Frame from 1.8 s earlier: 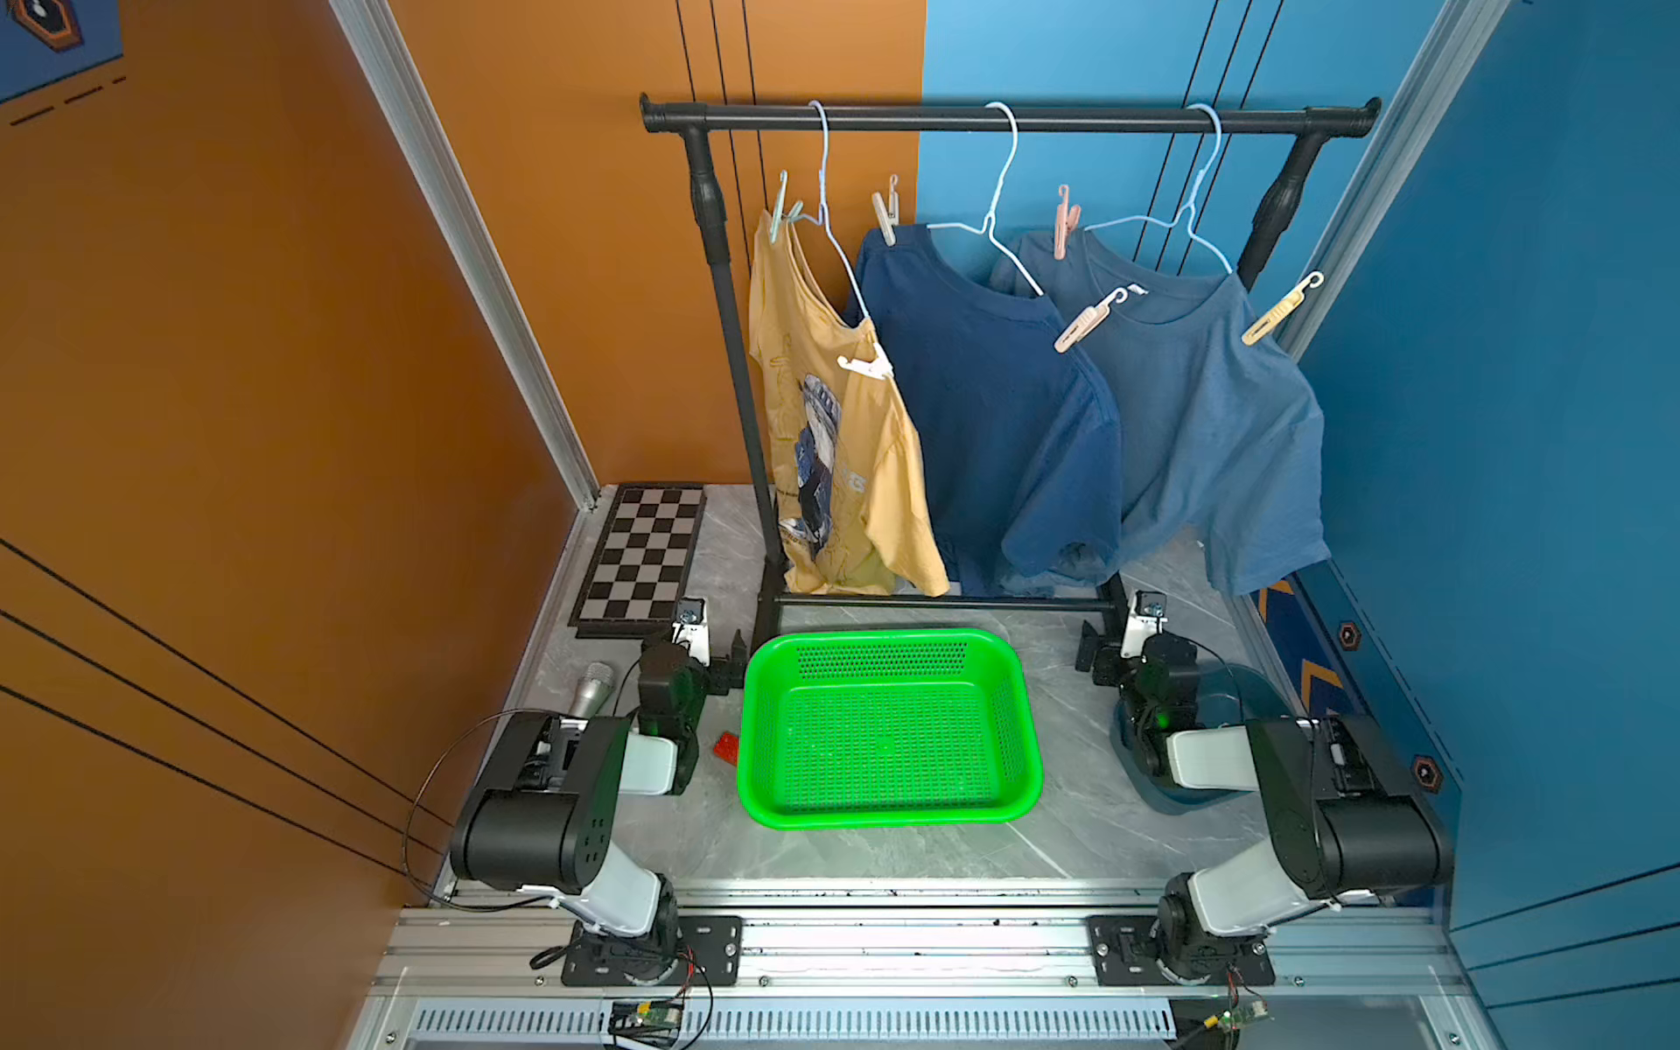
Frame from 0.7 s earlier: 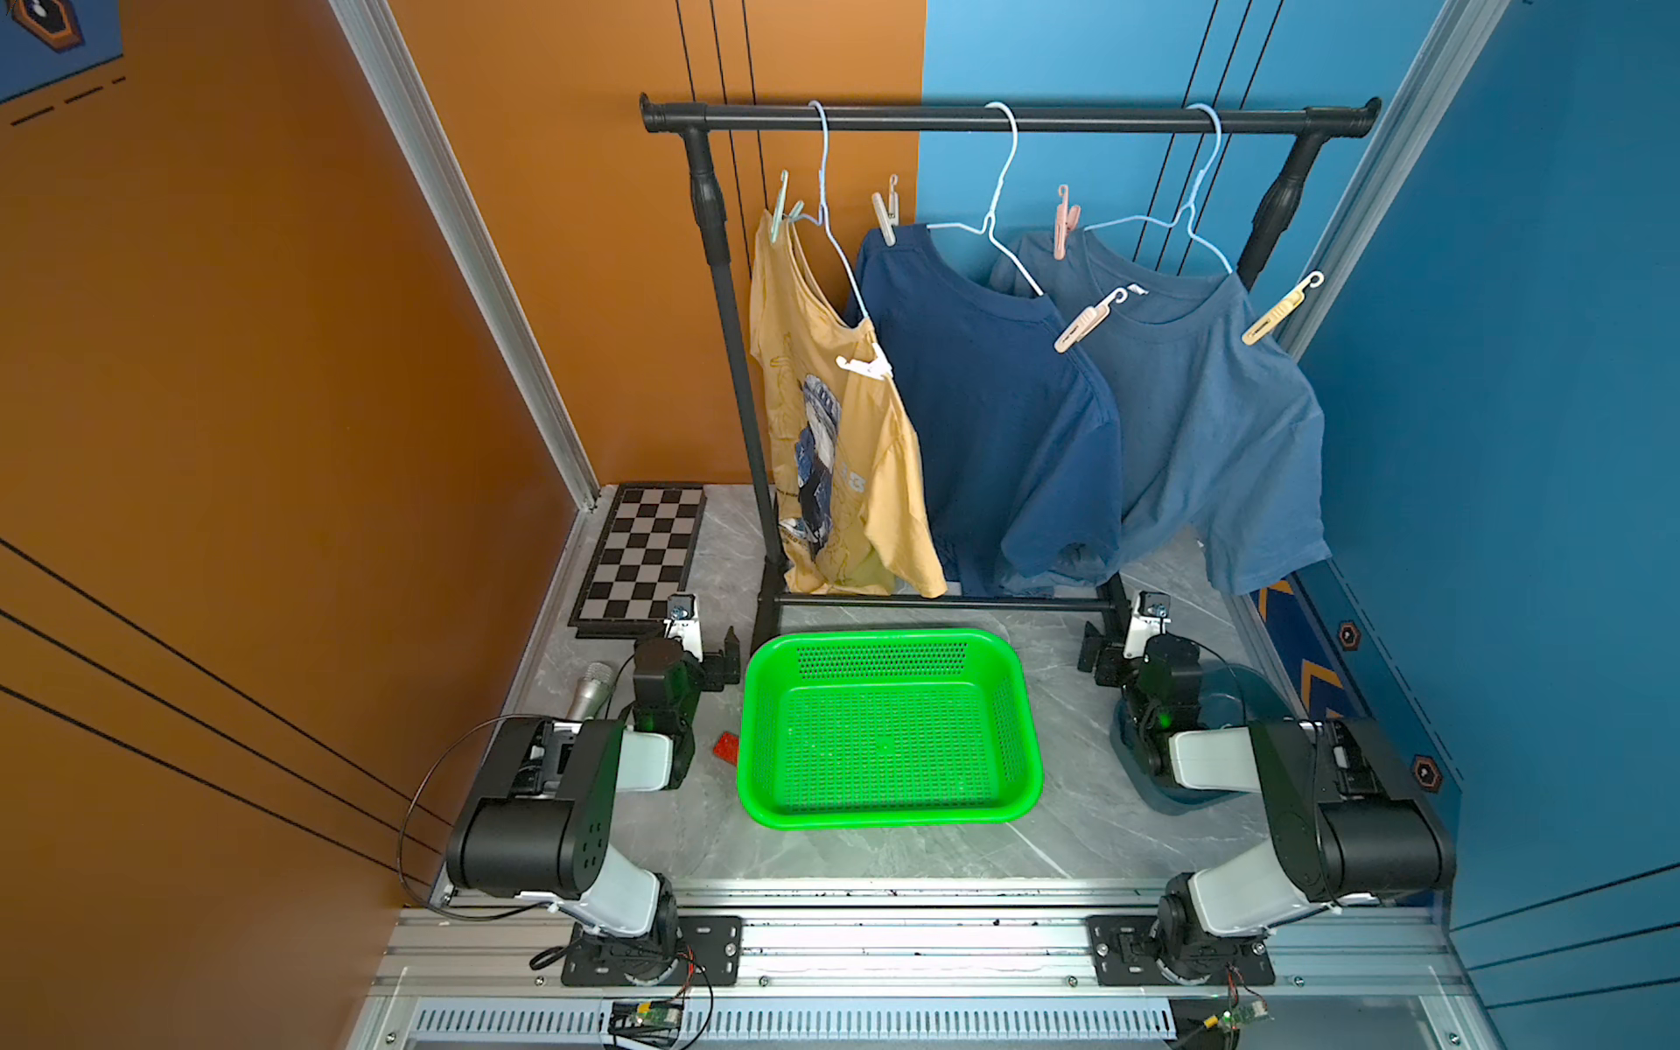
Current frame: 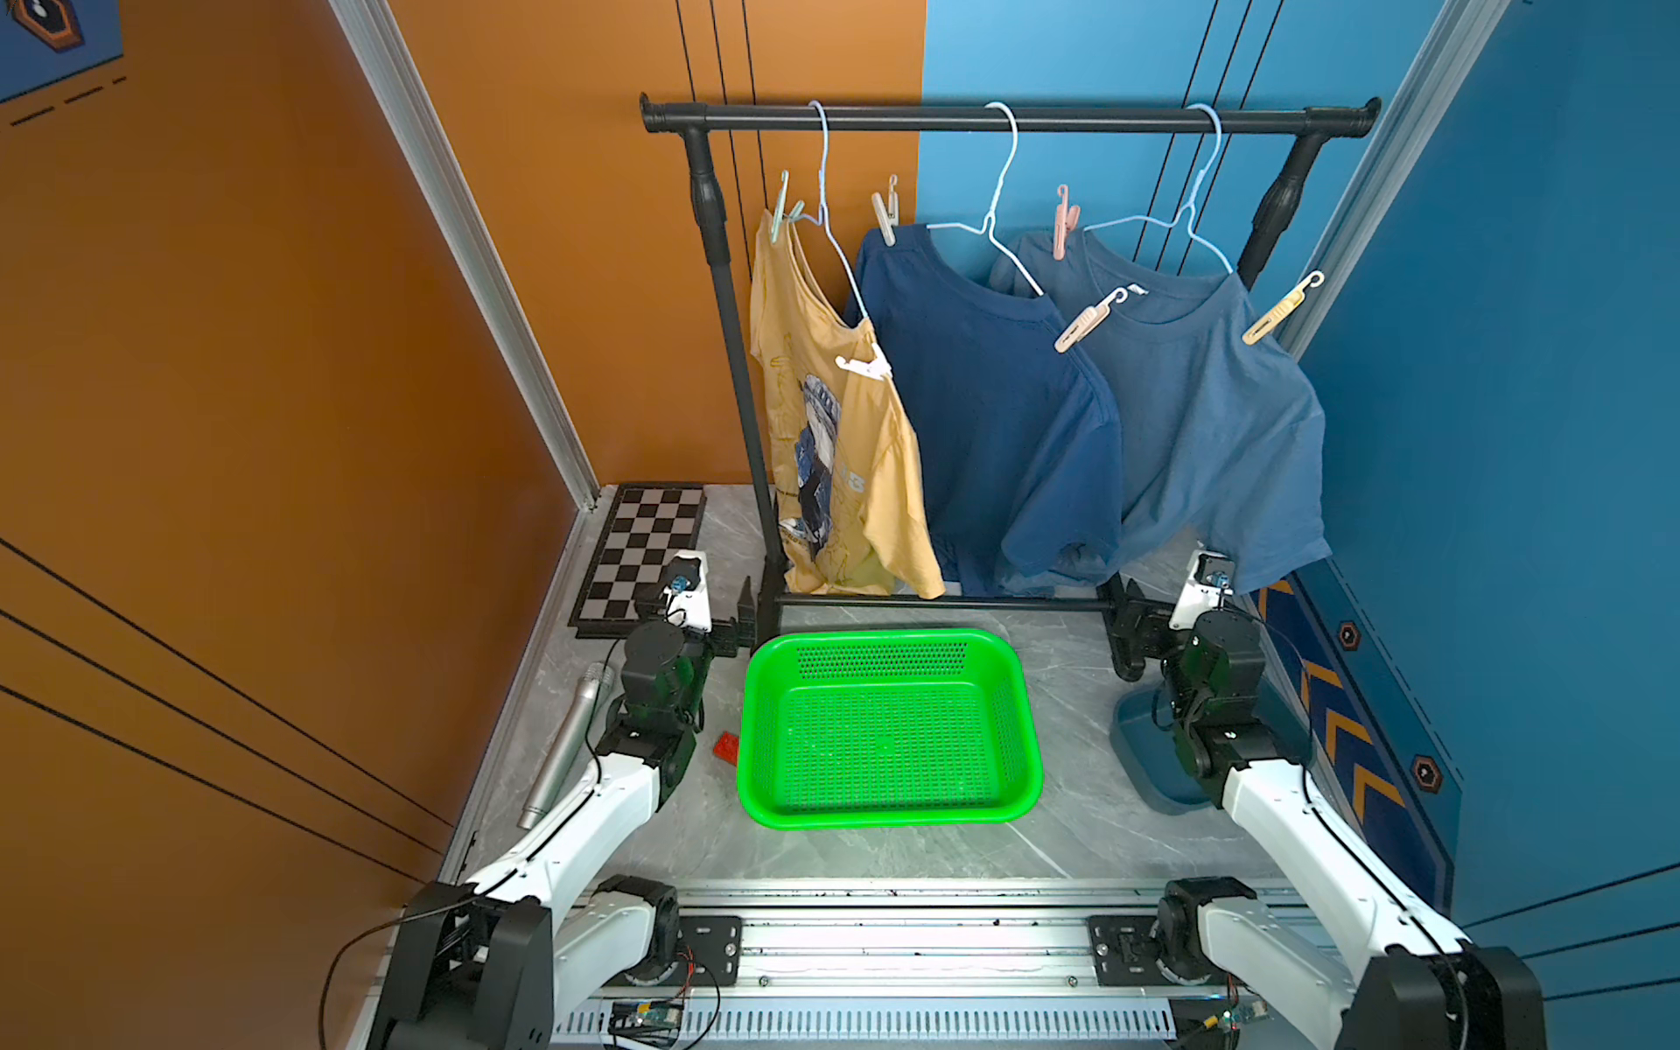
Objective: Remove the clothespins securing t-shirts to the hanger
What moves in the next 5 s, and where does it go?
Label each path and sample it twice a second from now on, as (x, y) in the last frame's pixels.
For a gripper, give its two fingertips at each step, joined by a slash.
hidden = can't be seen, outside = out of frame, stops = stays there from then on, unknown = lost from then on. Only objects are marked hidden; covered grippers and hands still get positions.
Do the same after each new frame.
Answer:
robot's left gripper: (676, 574)/(746, 581) (767, 545)/(841, 569) (883, 507)/(960, 552) (974, 459)/(1055, 517) (1050, 393)/(1133, 460) (1036, 304)/(1119, 358) (1036, 268)/(1118, 313) (1031, 272)/(1112, 314) (1028, 270)/(1109, 310) stops
robot's right gripper: (1132, 583)/(1208, 596) (1137, 574)/(1215, 586) (1170, 557)/(1253, 563) (1220, 523)/(1314, 521) (1252, 475)/(1356, 468) (1280, 403)/(1385, 389) (1287, 381)/(1379, 363) (1250, 370)/(1307, 356) (1232, 367)/(1257, 359) (1231, 362)/(1235, 361) (1246, 350)/(1249, 349)

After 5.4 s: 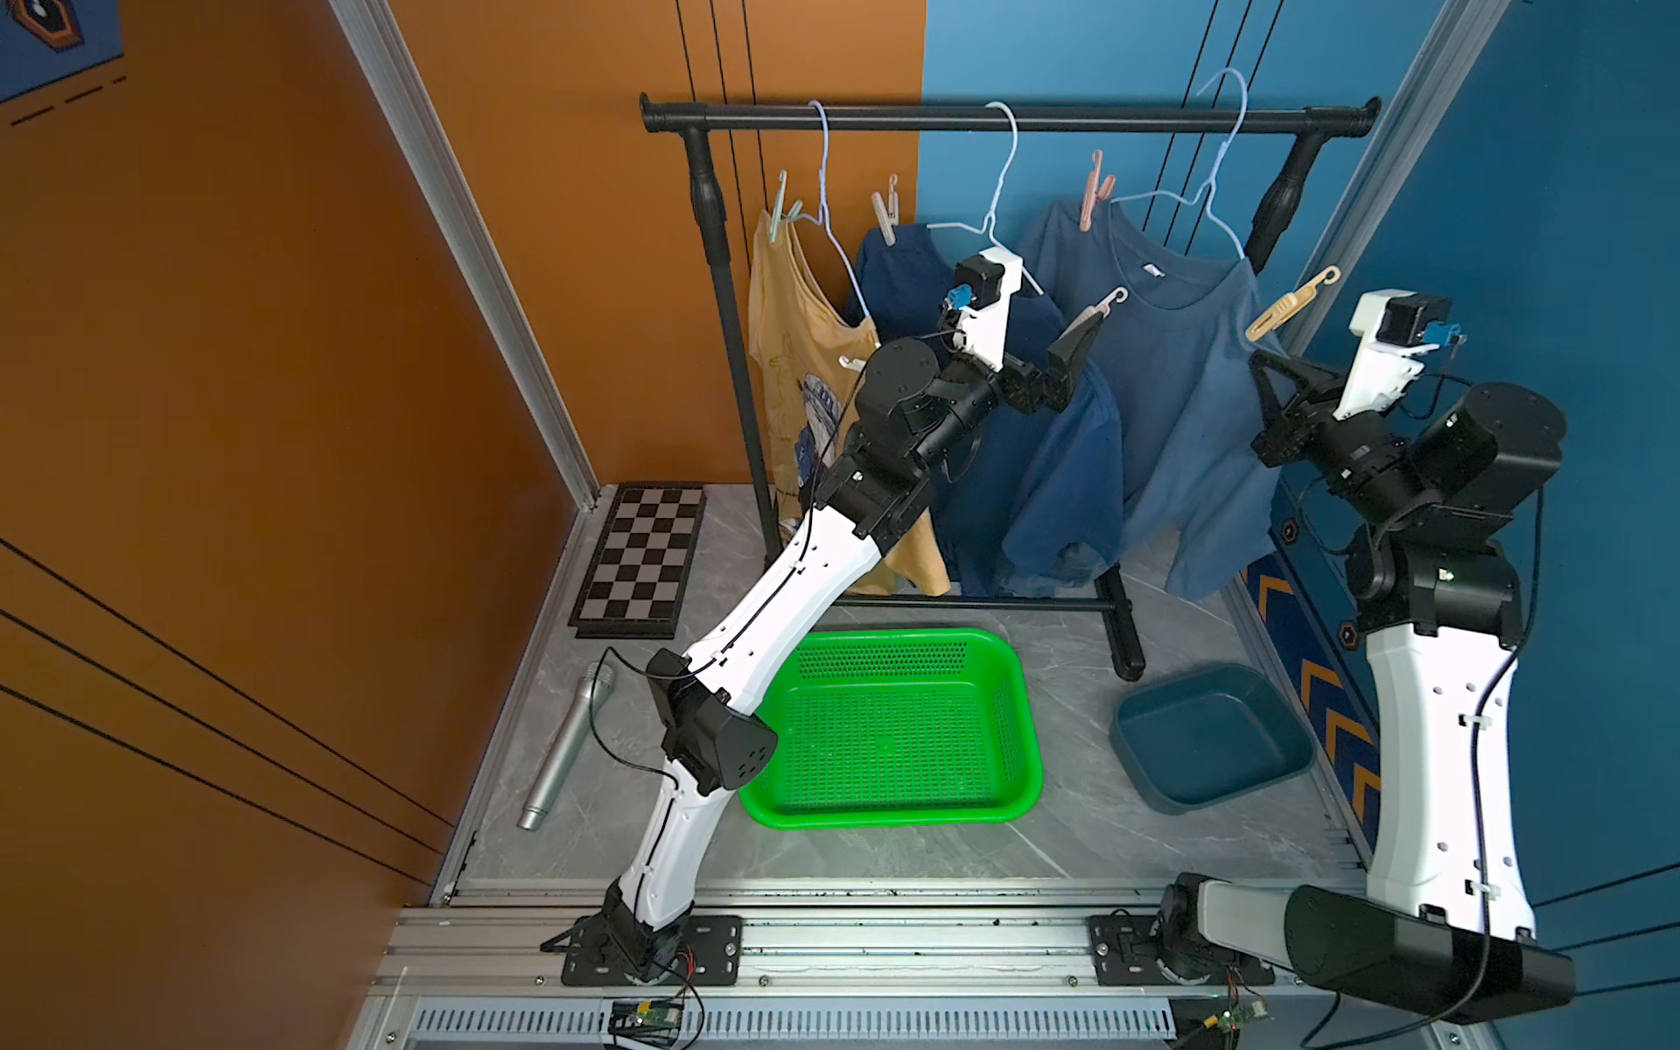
light blue t-shirt: (1173, 402) (1165, 448) (1157, 495) (1194, 517) (1233, 534) (1199, 537) (1062, 464) (977, 391) (950, 507) (919, 596) (916, 664)
light blue wire hanger: (1194, 202) (1194, 256) (1194, 310) (1285, 328) (1370, 329) (1305, 289) (1126, 212) (1070, 137) (1011, 297) (945, 436) (888, 534)
yellow clothespin: (1289, 304) (1285, 364) (1282, 424) (1362, 483) (1451, 537) (1449, 531) (1327, 381) (1282, 301) (1181, 412) (1095, 514) (1023, 585)
pink clothespin: (1095, 192) (1097, 235) (1099, 278) (1180, 261) (1236, 226) (1095, 188) (897, 168) (820, 99) (811, 281) (788, 436) (755, 535)
robot's left gripper: (1019, 277)/(1097, 315) (1024, 292)/(1100, 331) (1050, 338)/(1123, 384) (1023, 388)/(1093, 439) (985, 424)/(1054, 479) (939, 473)/(1010, 535) (861, 502)/(937, 563) (825, 520)/(903, 575) (823, 529)/(901, 584) (822, 533)/(899, 586) (817, 564)/(891, 615)
robot's right gripper: (1259, 354)/(1262, 354) (1260, 402)/(1264, 402) (1247, 474)/(1250, 473) (1312, 510)/(1317, 510) (1400, 566)/(1407, 565) (1362, 570)/(1368, 567) (1260, 424)/(1263, 421) (1217, 366)/(1218, 362) (1146, 464)/(1147, 461) (1080, 559)/(1080, 556) (1010, 627)/(1011, 624)

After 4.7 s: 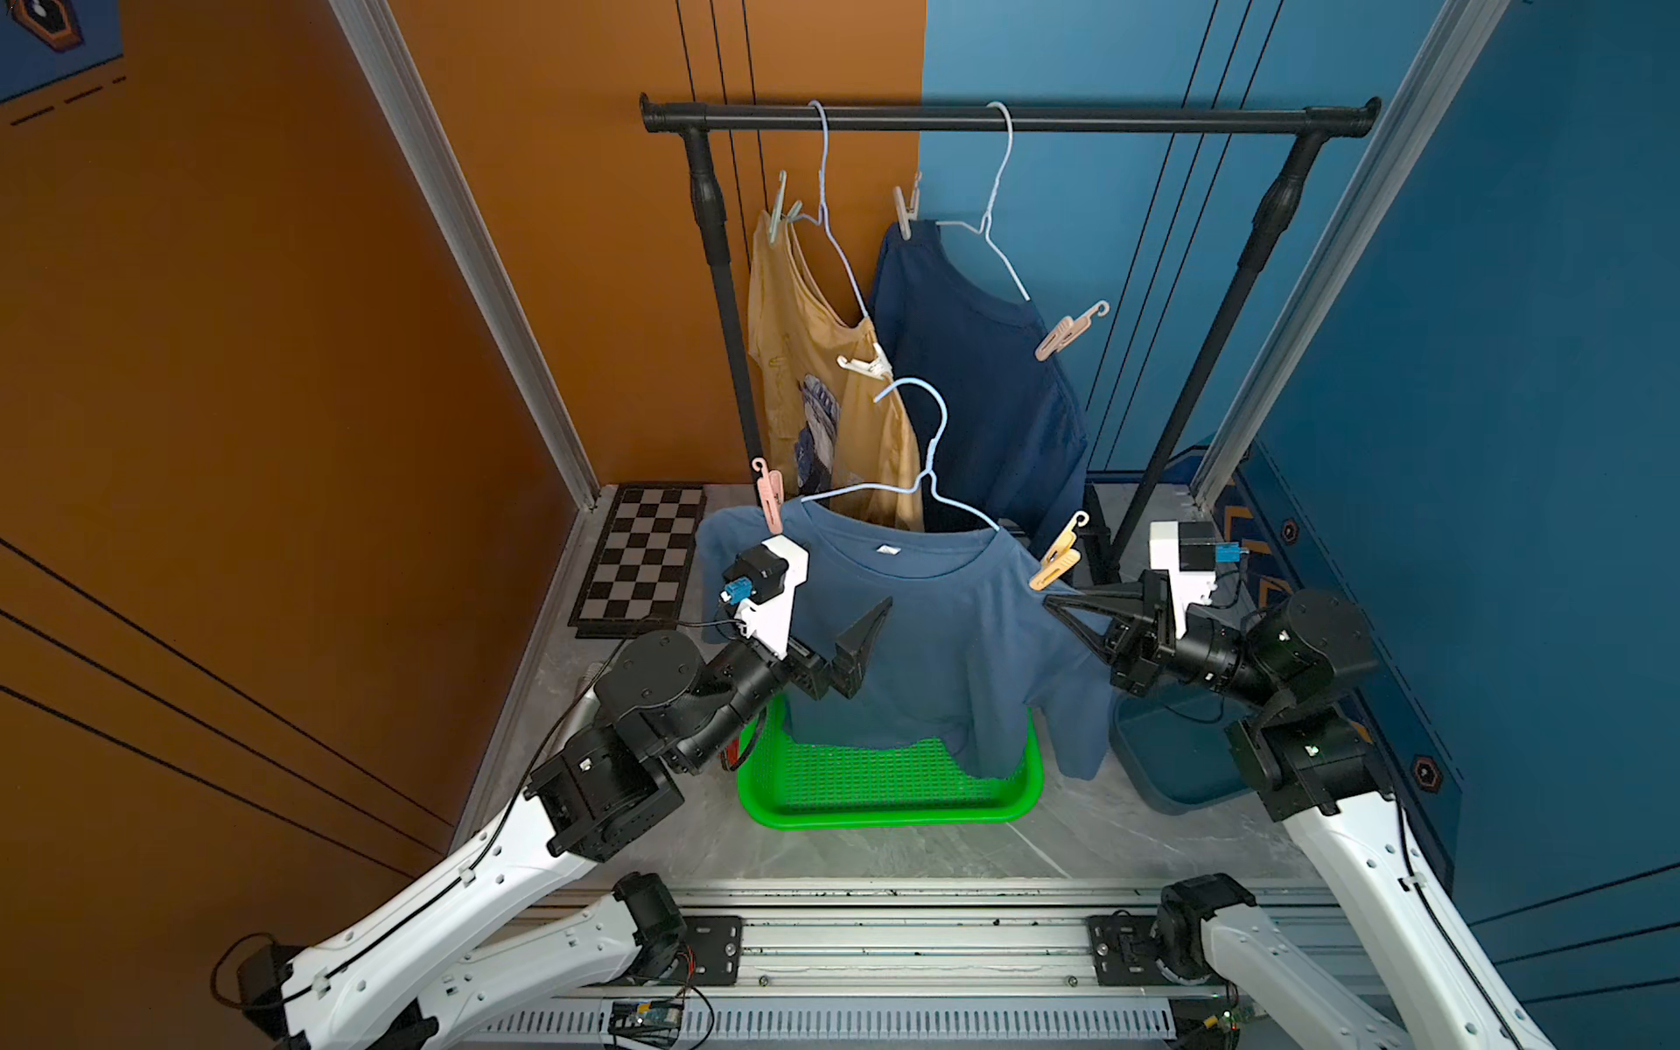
light blue t-shirt: (919, 633) (913, 685) (908, 706) (908, 706) (905, 703) (888, 694) (881, 696) (904, 712) stops
light blue wire hanger: (913, 493) (872, 562) (864, 598) (859, 598) (848, 596) (826, 589) (834, 595) (879, 621) stops
yellow clothespin: (1058, 554) (1000, 606) (982, 633) (977, 631) (967, 622) (947, 602) (957, 608) (993, 644) stops
pink clothespin: (769, 496) (745, 562) hidden hidden hidden hidden hidden hidden hidden hidden hidden
robot's left gripper: (812, 548)/(889, 600) (821, 557)/(895, 606) (827, 551)/(877, 576) (854, 566)/(875, 575) (858, 564)/(862, 565) (797, 547)/(801, 549) (858, 570)/(862, 572) (887, 587)/(890, 590) stops
robot's right gripper: (1048, 596)/(1048, 593) (998, 643)/(999, 640) (982, 666)/(983, 663) (977, 666)/(978, 663) (972, 673)/(980, 655) (989, 676)/(1022, 612) (995, 672)/(1022, 601) (982, 695)/(1000, 625) (979, 681)/(991, 623) (983, 663)/(990, 630) (985, 655)/(989, 636)

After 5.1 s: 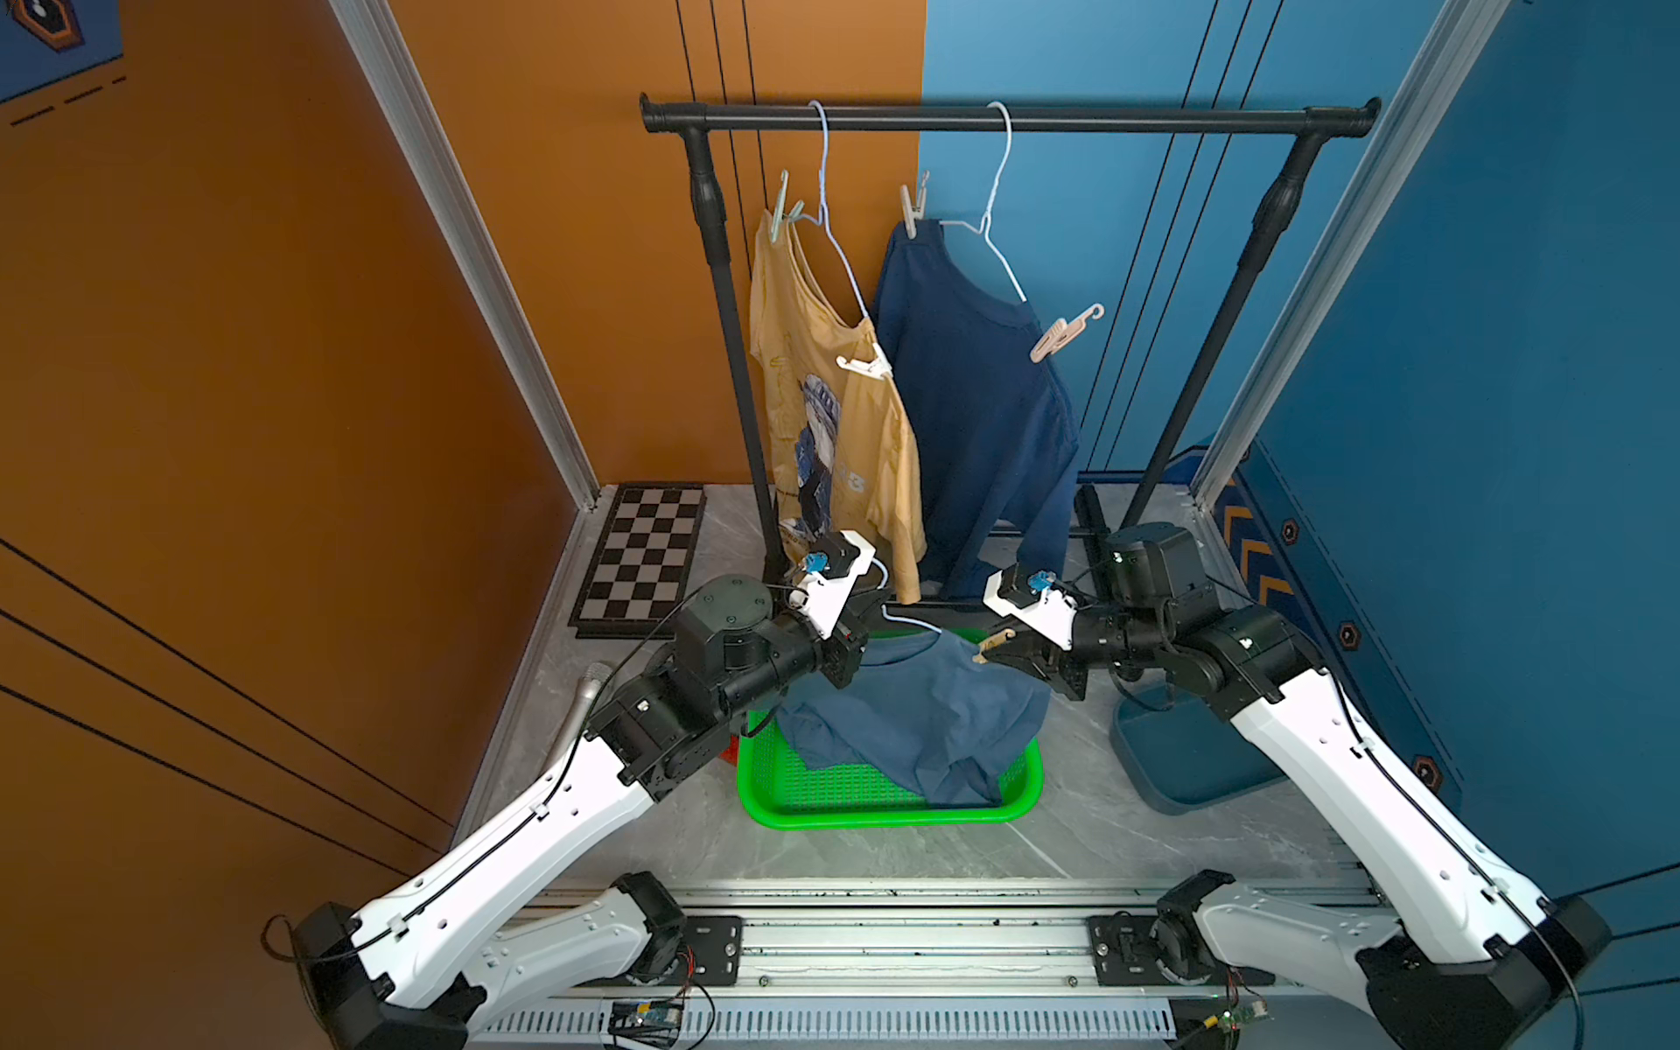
light blue wire hanger: (882, 625) (877, 627) (876, 628) (877, 631) (886, 636) (889, 638) (890, 638) (894, 641) (911, 643) (929, 641) (941, 638)
yellow clothespin: (995, 643) (1027, 627) (1116, 630) hidden hidden hidden hidden (1202, 756) stops
robot's left gripper: (885, 588)/(888, 591) (881, 593)/(885, 596) (884, 596)/(887, 598) (883, 601)/(886, 604) (891, 607)/(894, 609) (893, 609)/(896, 611) (894, 610)/(897, 612) (900, 615)/(902, 618) (917, 608)/(920, 610) (947, 611)/(949, 614) (950, 608)/(953, 611)
robot's right gripper: (985, 654)/(989, 636) (1011, 635)/(1016, 620) (1129, 646)/(1140, 636) (1189, 705)/(1206, 699) (1199, 742)/(1218, 738) (1187, 755)/(1213, 747) (1180, 748)/(1224, 734) (1163, 662)/(1215, 644) (1027, 634)/(1062, 599) (947, 624)/(964, 586) (939, 640)/(951, 601)

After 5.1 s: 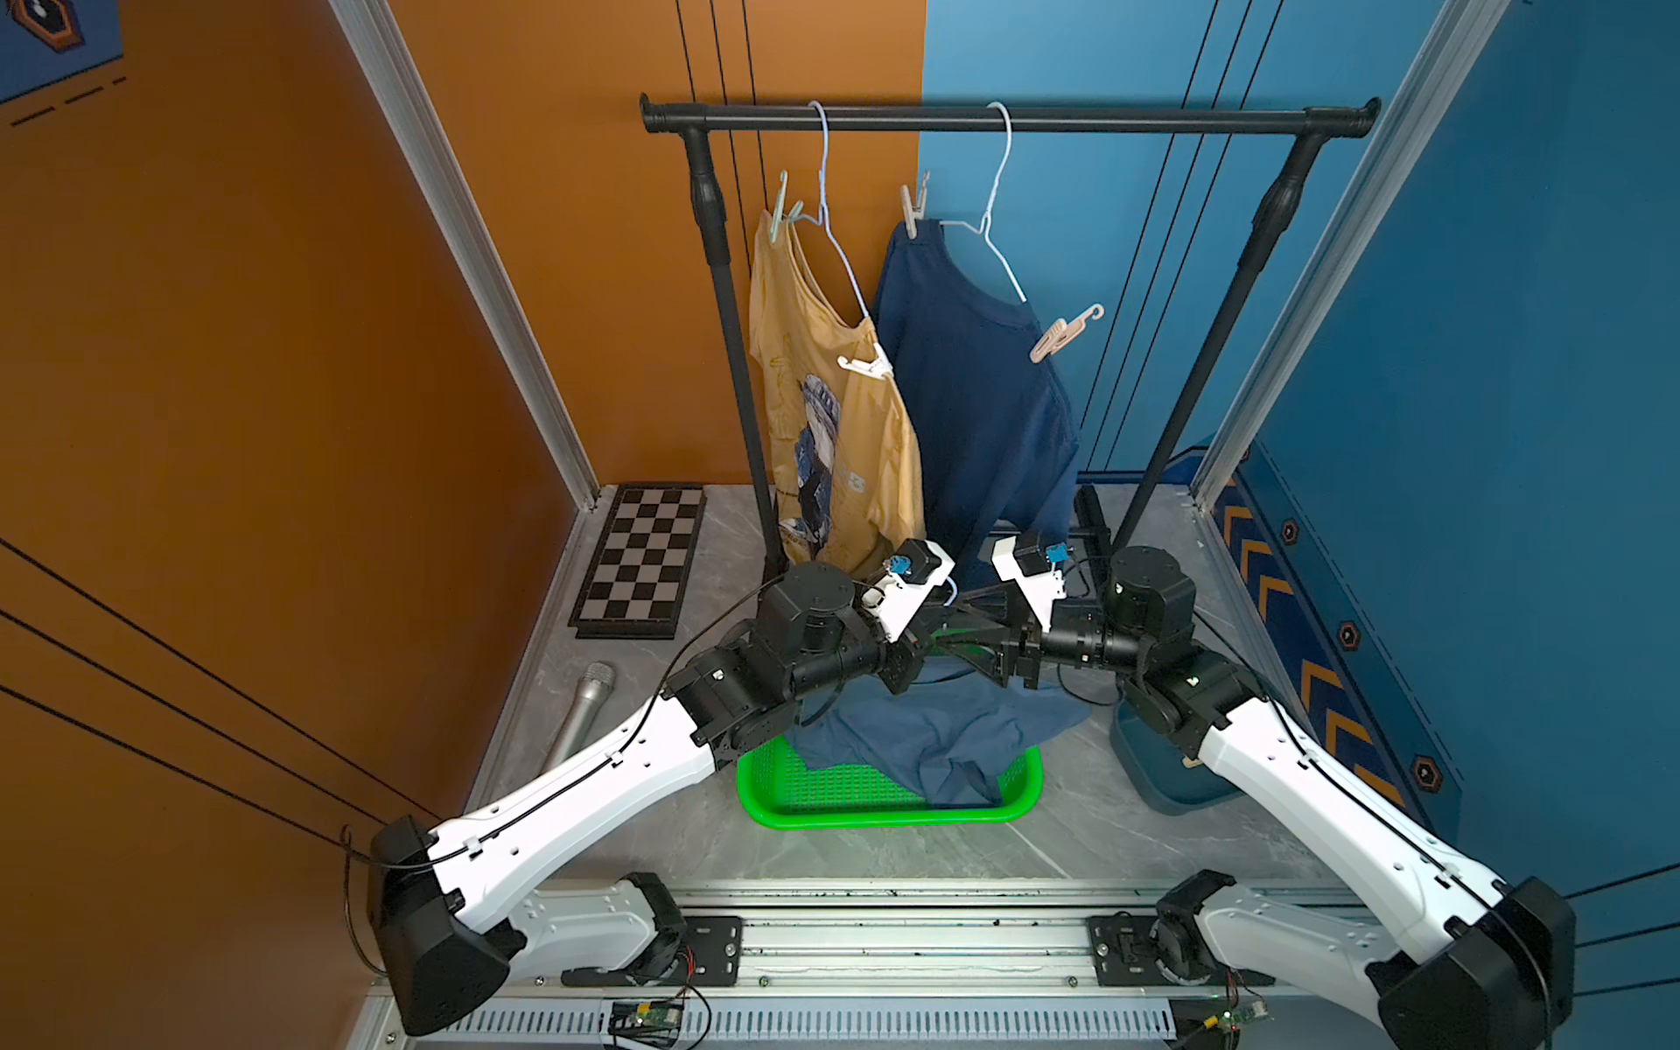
light blue wire hanger: (942, 638) (940, 630) (936, 626) (932, 622) (931, 620) (929, 612) (928, 607) (925, 626) (918, 664) (911, 687) (908, 694)
pink clothespin: hidden hidden hidden hidden hidden hidden hidden (803, 635) (806, 671) (812, 689) (814, 696)
robot's left gripper: (950, 607)/(953, 610) (946, 599)/(949, 602) (942, 595)/(945, 598) (940, 591)/(943, 594) (941, 590)/(944, 593) (931, 581)/(942, 592) (879, 582)/(909, 613) (811, 616)/(845, 663) (796, 646)/(825, 704) (791, 652)/(813, 720) (798, 658)/(815, 724)
robot's right gripper: (938, 640)/(950, 601) (918, 645)/(926, 618) (916, 633)/(925, 606) (919, 626)/(928, 598) (912, 618)/(917, 600) (910, 612)/(911, 608) (916, 607)/(917, 604) (914, 631)/(914, 627) (920, 663)/(920, 659) (916, 691)/(915, 687) (918, 691)/(918, 687)

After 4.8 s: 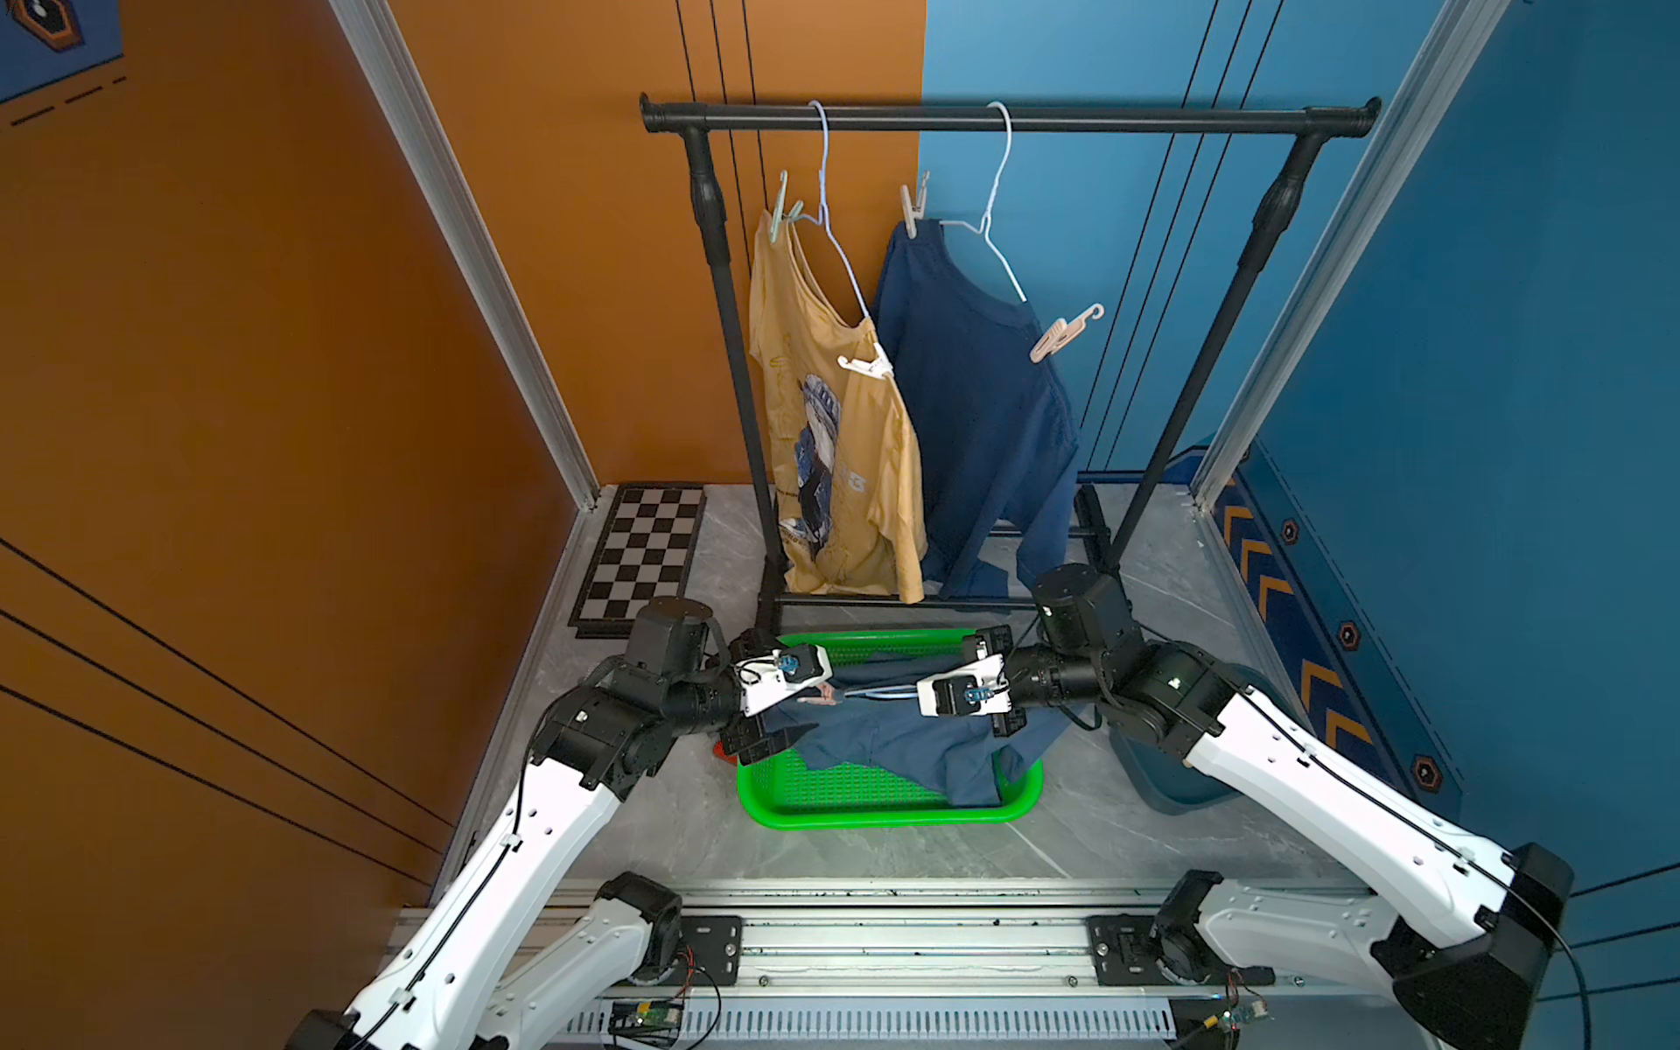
light blue wire hanger: (908, 693) (908, 695) (908, 696) (911, 691) (919, 684) (927, 675) (935, 669) (924, 643) (929, 632) stops
pink clothespin: (814, 696) (815, 697) (818, 697) (821, 696) (822, 688) (819, 680) (832, 682) (853, 675) (862, 675) (872, 675) (878, 664)
robot's left gripper: (795, 656)/(813, 724) (807, 666)/(820, 724) (819, 681)/(824, 708) (822, 688)/(826, 703) (819, 679)/(822, 691) (812, 670)/(816, 681) (823, 674)/(827, 684) (842, 666)/(846, 676) (855, 663)/(859, 672) (863, 665)/(867, 674) (867, 656)/(873, 663)
robot's right gripper: (918, 689)/(917, 685) (919, 691)/(918, 687) (919, 691)/(918, 687) (920, 690)/(919, 686) (928, 687)/(927, 683) (943, 676)/(943, 672) (937, 675)/(937, 671) (927, 641)/(928, 638) (937, 643)/(939, 626) (961, 657)/(968, 623) (962, 667)/(979, 611)

